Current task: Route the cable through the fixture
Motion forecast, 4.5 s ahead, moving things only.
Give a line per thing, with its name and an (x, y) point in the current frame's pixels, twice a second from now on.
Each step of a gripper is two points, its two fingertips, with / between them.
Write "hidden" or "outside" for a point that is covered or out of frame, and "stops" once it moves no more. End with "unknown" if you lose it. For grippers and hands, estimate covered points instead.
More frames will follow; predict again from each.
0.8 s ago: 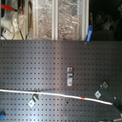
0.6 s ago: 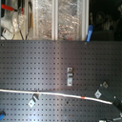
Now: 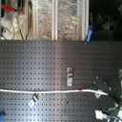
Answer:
white cable with red mark: (54, 92) (51, 90) (47, 89) (45, 88) (46, 88) (47, 88) (47, 88) (46, 88) (46, 88) (44, 88)
robot gripper: (109, 94)/(108, 96) (104, 92)/(103, 94) (96, 89)/(95, 91) (93, 87)/(92, 89) (94, 84)/(93, 87) (95, 82)/(94, 85) (95, 82)/(94, 85) (94, 82)/(93, 84) (93, 81)/(92, 83) (89, 81)/(89, 83)

